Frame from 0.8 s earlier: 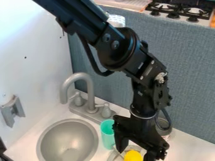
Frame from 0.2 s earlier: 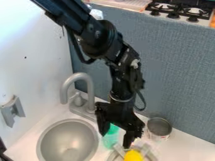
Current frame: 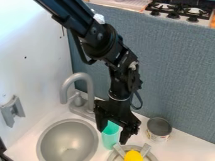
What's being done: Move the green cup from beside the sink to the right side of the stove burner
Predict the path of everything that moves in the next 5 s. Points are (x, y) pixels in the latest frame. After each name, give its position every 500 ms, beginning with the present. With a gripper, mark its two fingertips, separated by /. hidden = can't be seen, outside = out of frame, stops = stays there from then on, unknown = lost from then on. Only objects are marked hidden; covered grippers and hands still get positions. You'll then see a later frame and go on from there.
green cup: (110, 134) (110, 134) (110, 134) (110, 134) (109, 133) (109, 132) (122, 134) (155, 139) (189, 145) (186, 153) (186, 156)
robot gripper: (101, 132)/(122, 144) (101, 127)/(121, 138) (103, 126)/(123, 136) (105, 129)/(124, 138) (108, 132)/(122, 139) (110, 135)/(118, 139) (125, 140)/(129, 142) (158, 147)/(162, 150) (191, 155)/(196, 157) (188, 160)/(192, 160) (188, 160)/(193, 160)

